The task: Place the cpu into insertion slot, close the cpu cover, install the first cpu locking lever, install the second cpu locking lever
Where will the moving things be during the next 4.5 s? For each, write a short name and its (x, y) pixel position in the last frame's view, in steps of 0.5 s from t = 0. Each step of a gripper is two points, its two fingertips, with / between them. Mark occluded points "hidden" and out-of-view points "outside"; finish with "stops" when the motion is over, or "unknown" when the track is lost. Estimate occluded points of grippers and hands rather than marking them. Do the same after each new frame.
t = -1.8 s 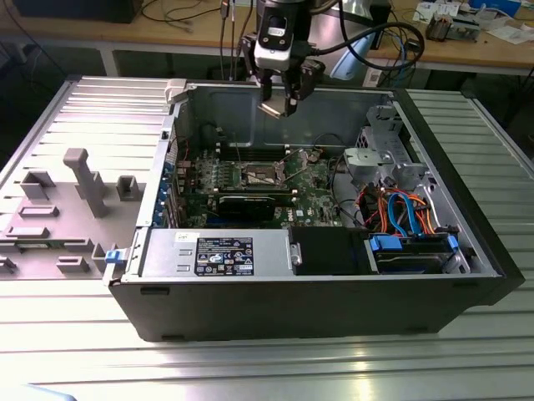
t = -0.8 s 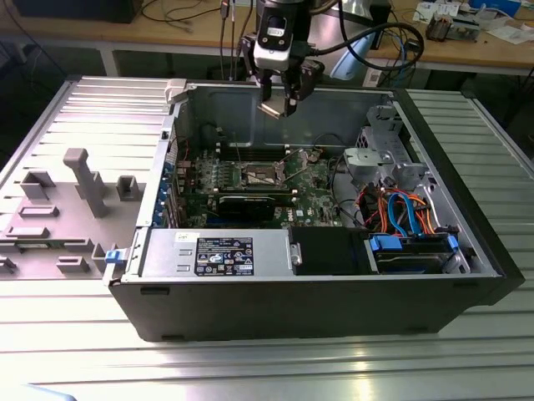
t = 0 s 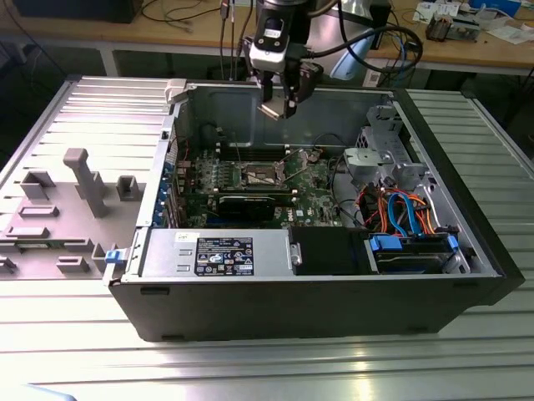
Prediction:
silver CPU chip: (276, 108) (276, 108) (276, 109) (275, 109) (275, 109) (275, 109) (275, 111) (275, 115) (274, 119) (274, 121)
gripper: (287, 116)/(267, 104) (286, 117)/(268, 105) (286, 117)/(268, 105) (286, 117)/(268, 105) (286, 117)/(268, 105) (286, 118)/(268, 105) (285, 121)/(268, 107) (284, 125)/(268, 111) (283, 128)/(269, 113) (282, 130)/(268, 115)

